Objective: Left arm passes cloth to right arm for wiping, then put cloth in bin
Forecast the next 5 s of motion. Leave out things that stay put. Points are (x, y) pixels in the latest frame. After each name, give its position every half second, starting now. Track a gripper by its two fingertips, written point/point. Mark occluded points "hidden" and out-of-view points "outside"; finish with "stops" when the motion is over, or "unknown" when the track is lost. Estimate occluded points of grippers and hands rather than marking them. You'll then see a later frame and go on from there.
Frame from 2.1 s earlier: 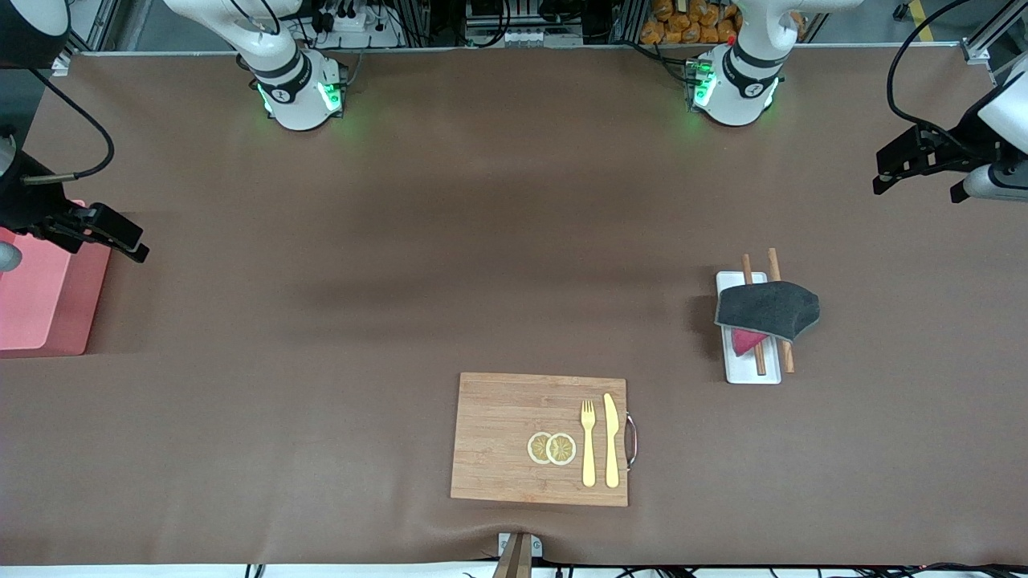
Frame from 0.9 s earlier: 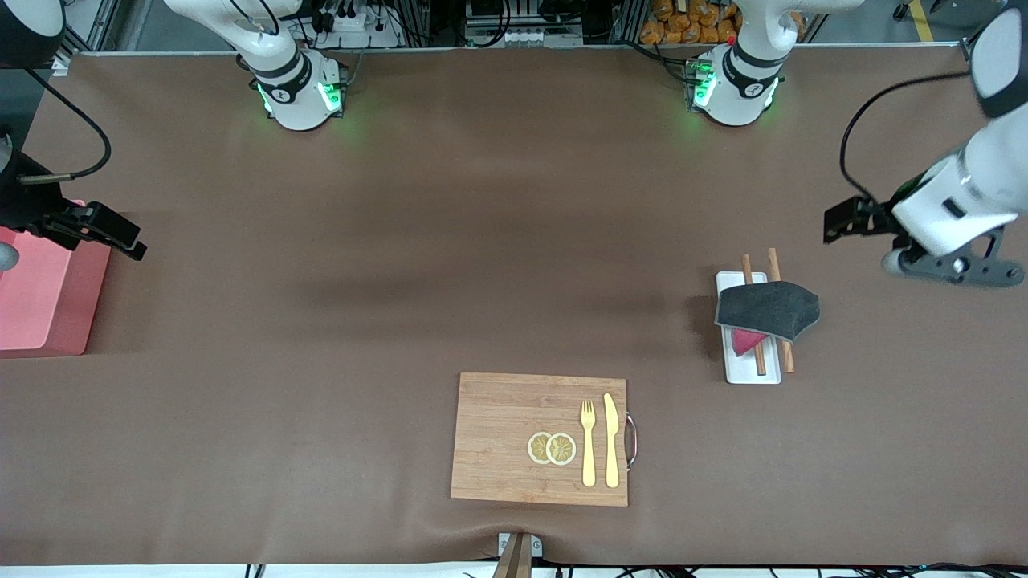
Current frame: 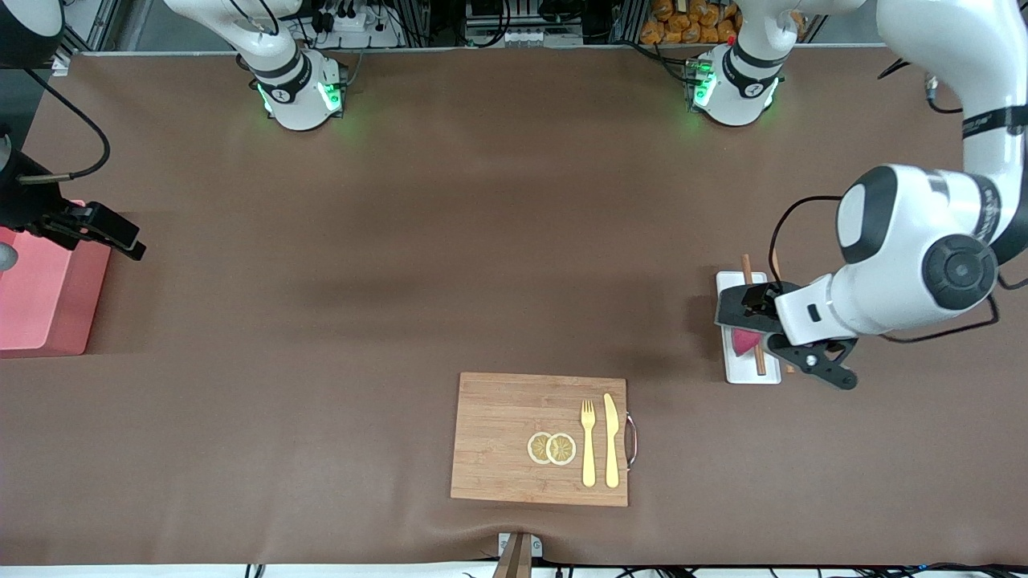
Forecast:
grey and pink cloth: (766, 311) (766, 311) (766, 311) (766, 311) (763, 307) (766, 317) (709, 307) (643, 294) (529, 267) (436, 246) (408, 244)
robot's left gripper: (749, 313)/(797, 339) (736, 326)/(772, 364) (741, 322)/(774, 358) (742, 307)/(774, 340) (750, 317)/(760, 326) (761, 329)/(763, 330) (757, 323)/(759, 324) (663, 298)/(665, 299) (519, 266)/(521, 266) (431, 235)/(433, 236) (397, 235)/(399, 236)
robot's right gripper: (78, 245)/(139, 254) (78, 245)/(139, 254) (79, 245)/(140, 254) (79, 246)/(140, 255) (75, 246)/(135, 256) (75, 246)/(134, 256) (77, 245)/(137, 255) (124, 224)/(172, 244) (226, 207)/(254, 247) (299, 226)/(318, 276) (368, 239)/(383, 291)

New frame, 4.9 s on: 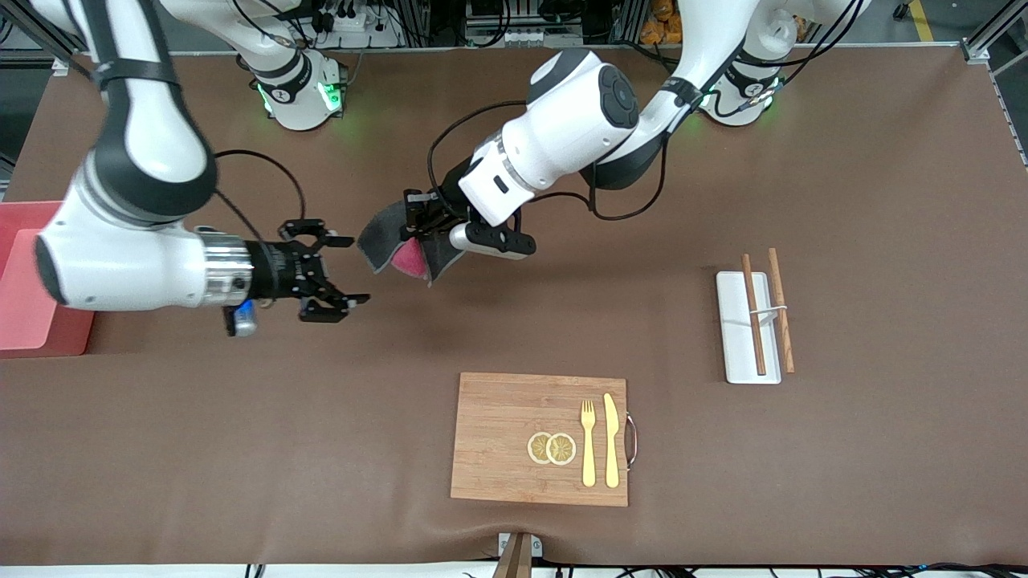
grey and pink cloth: (406, 242) (421, 248) (436, 256) (441, 275) (412, 296) (308, 307) (202, 311) (191, 316) (237, 318) (262, 312) (217, 299)
robot's left gripper: (401, 234)/(403, 235) (396, 239)/(397, 240) (394, 241)/(401, 243) (409, 270)/(451, 277) (539, 330)/(587, 326) (685, 330)/(734, 316) (795, 294)/(853, 287) (858, 220)/(927, 229) (862, 187)/(932, 199) stops
robot's right gripper: (355, 243)/(369, 295) (405, 229)/(418, 268) (405, 253)/(406, 255) (410, 274)/(410, 276) (398, 298)/(399, 299) (272, 316)/(273, 317) (135, 321)/(137, 321) (111, 321)/(113, 321) (220, 329)/(221, 329) (339, 319)/(340, 319) (311, 308)/(312, 308)

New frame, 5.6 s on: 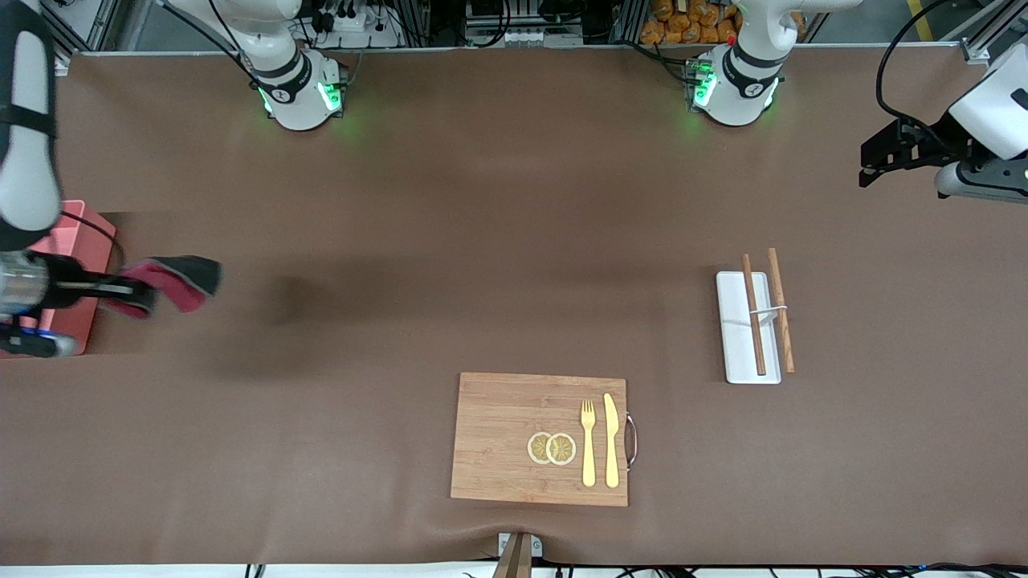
grey and pink cloth: (165, 284) (115, 287) (66, 289) (44, 296) stops
robot's right gripper: (141, 286)/(142, 286) outside outside outside outside/(18, 268) (84, 286)/(134, 289) (97, 246)/(149, 253) (109, 192)/(162, 202) (101, 205)/(154, 218) (80, 239)/(136, 253) (106, 232)/(163, 245)

